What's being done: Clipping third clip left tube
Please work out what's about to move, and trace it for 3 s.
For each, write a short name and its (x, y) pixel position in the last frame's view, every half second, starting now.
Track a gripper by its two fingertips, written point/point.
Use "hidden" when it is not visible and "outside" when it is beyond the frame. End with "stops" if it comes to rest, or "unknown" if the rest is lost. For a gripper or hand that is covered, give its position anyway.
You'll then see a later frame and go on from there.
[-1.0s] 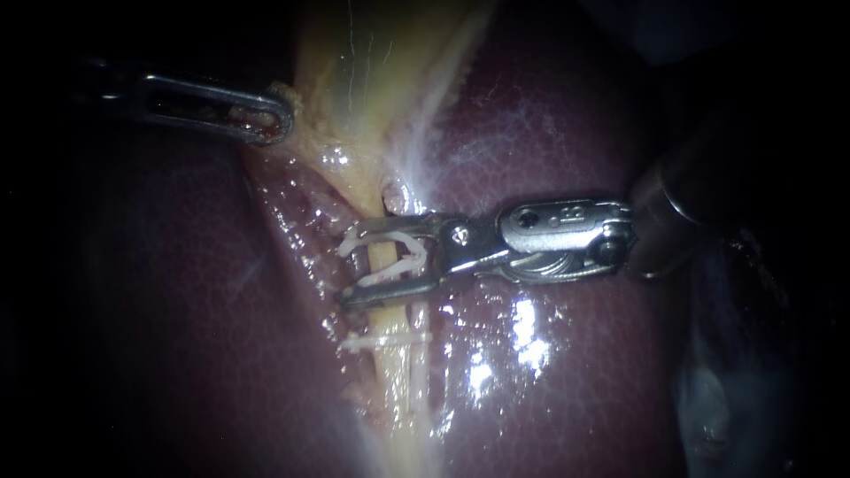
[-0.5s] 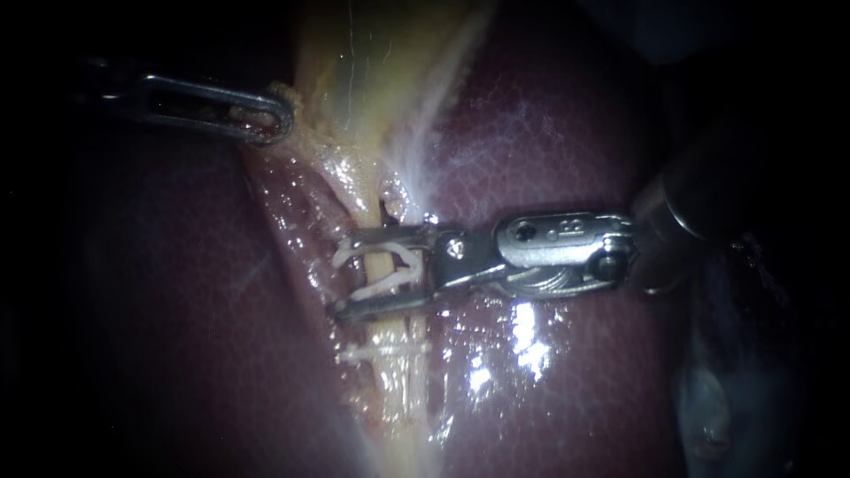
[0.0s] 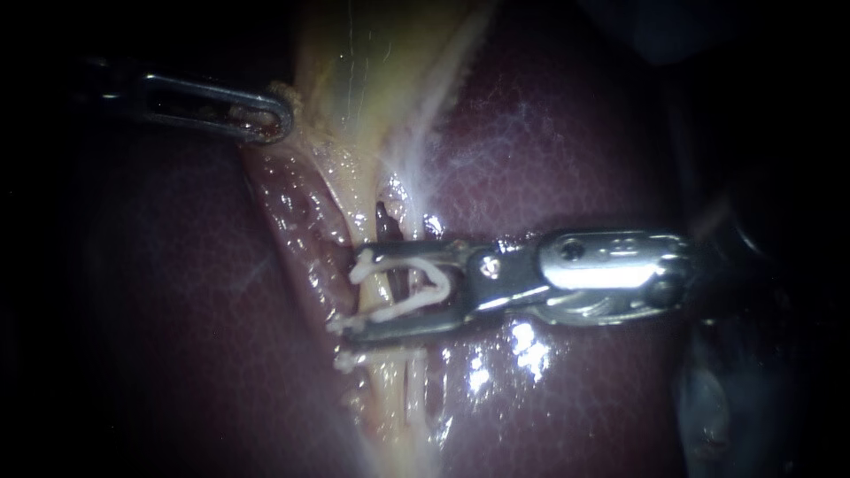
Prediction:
white surgical clip: (401, 285) (445, 279) (417, 280) (389, 281) (364, 262) (353, 249) (355, 248)
right gripper: (359, 252)/(345, 333) (405, 247)/(394, 327) (378, 254)/(369, 322) (351, 261)/(343, 317) (320, 243)/(314, 296) (308, 231)/(303, 279) (308, 235)/(304, 274)

